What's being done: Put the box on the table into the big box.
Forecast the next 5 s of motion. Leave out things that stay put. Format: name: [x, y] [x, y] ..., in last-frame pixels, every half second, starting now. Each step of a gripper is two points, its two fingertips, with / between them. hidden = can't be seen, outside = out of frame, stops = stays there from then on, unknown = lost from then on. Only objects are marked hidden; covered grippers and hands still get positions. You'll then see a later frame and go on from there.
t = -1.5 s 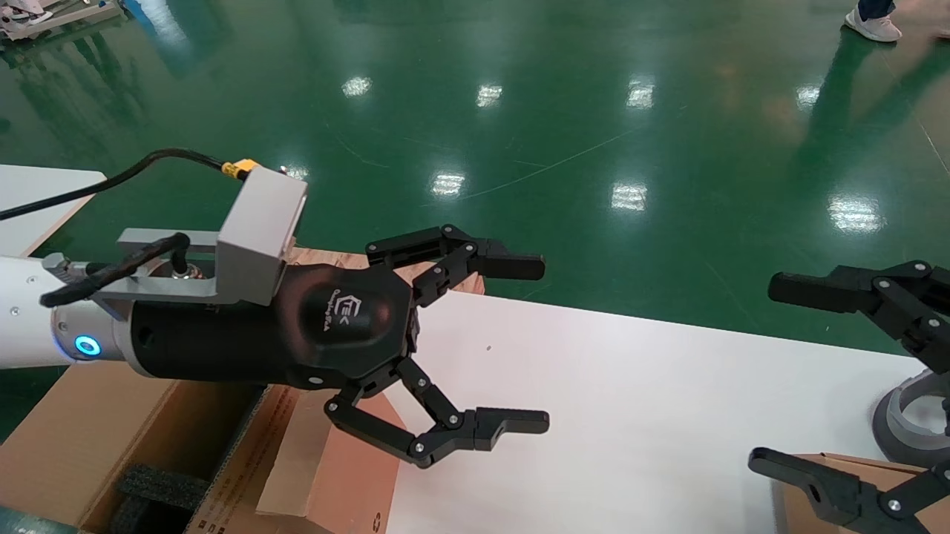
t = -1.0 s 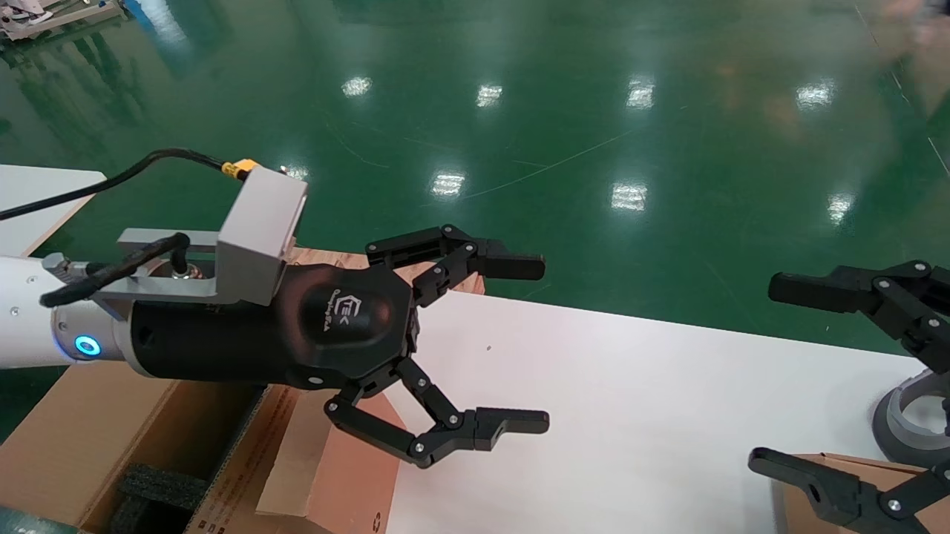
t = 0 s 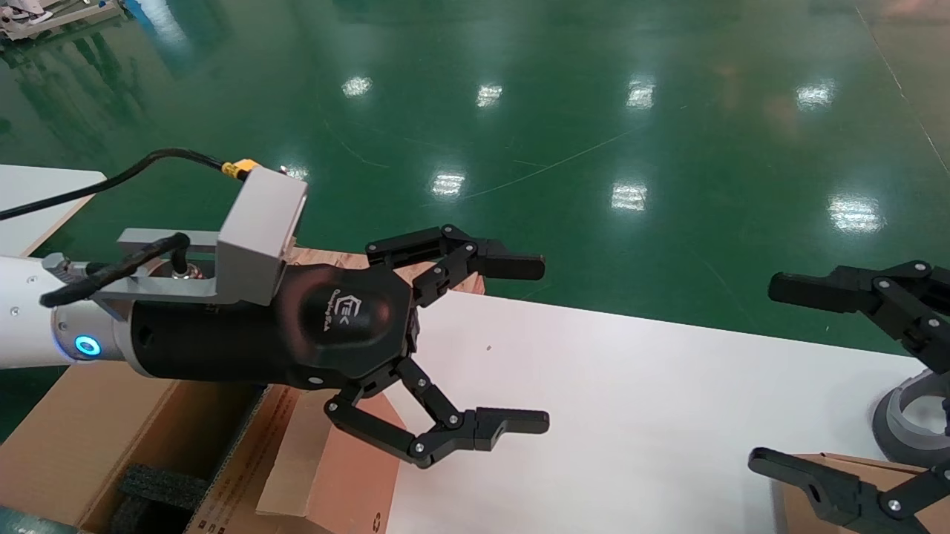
robot's left gripper: [547, 431]/[550, 294] [546, 427]/[549, 291] [539, 387]/[539, 267] [513, 367]/[507, 273] [465, 364]/[449, 299] [430, 352]/[409, 297] [403, 373]/[379, 322] [374, 391]/[347, 341] [351, 427]/[322, 377] [340, 466]/[310, 415] [341, 480]/[310, 429]

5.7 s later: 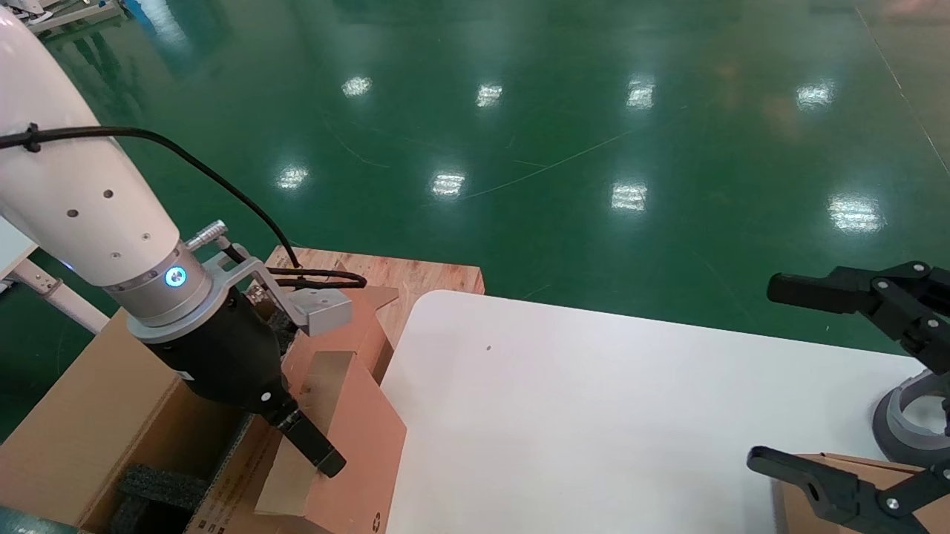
small cardboard box: [337, 451] [334, 452] [340, 422] [359, 366] [382, 114] [265, 104] [171, 144] [128, 264] [121, 352] [133, 381] [147, 400]
robot's left gripper: [341, 481]/[311, 430] [340, 478]/[315, 436] [340, 468]/[323, 440] [369, 368]/[358, 354] [373, 153]/[359, 142] [268, 75]/[251, 61] [185, 148]/[169, 134] [150, 268]/[137, 255] [138, 350]/[124, 339] [150, 384]/[136, 376] [164, 386]/[150, 379]
robot's right gripper: [905, 516]/[914, 343] [896, 504]/[905, 348] [873, 467]/[882, 365] [860, 425]/[863, 394] [860, 413]/[861, 405] [860, 415]/[861, 403] [862, 435]/[866, 386] [878, 476]/[887, 360] [899, 507]/[908, 346] [905, 515]/[914, 343] [905, 516]/[914, 343]

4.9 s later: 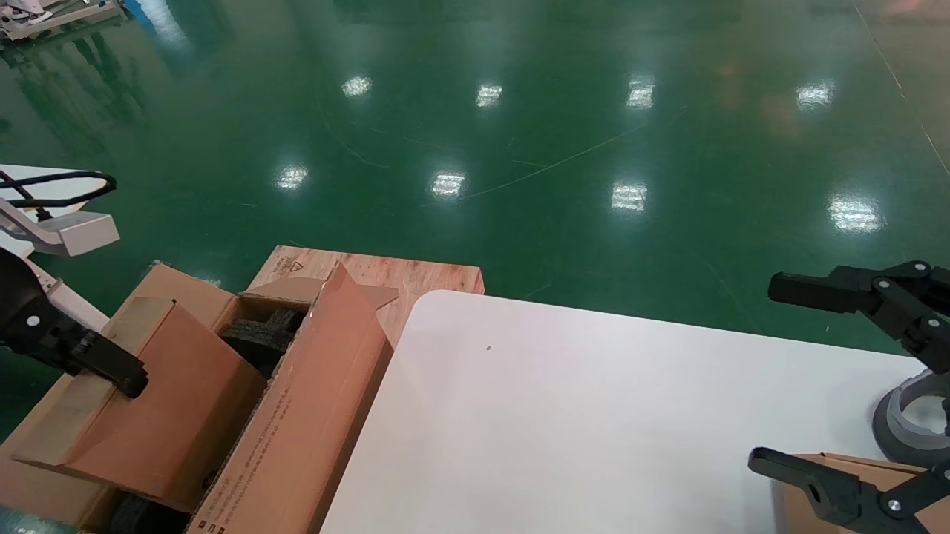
small cardboard box: [142, 405] [158, 386] [153, 389] [144, 388] [136, 387] [128, 386] [148, 398] [167, 411] [174, 420] stops
robot's left gripper: [161, 389]/[146, 382] [174, 372]/[160, 366] [161, 374]/[147, 367] [147, 362]/[133, 355] [138, 361]/[126, 354] [138, 372]/[126, 365] [157, 380]/[145, 374] [170, 404]/[159, 397] [177, 417]/[165, 411] stops

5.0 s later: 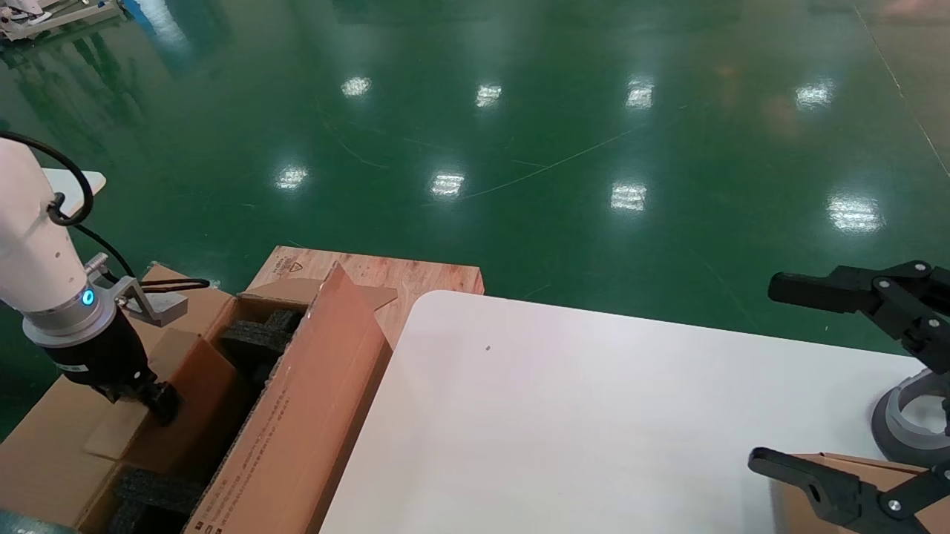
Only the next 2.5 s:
small cardboard box: [178, 417] [180, 415] [221, 439] stops
robot's left gripper: [179, 421]/[164, 413] [186, 422]/[157, 407] [220, 365]/[178, 347] [266, 260]/[227, 242] [286, 207]/[255, 183] [322, 223]/[292, 197]

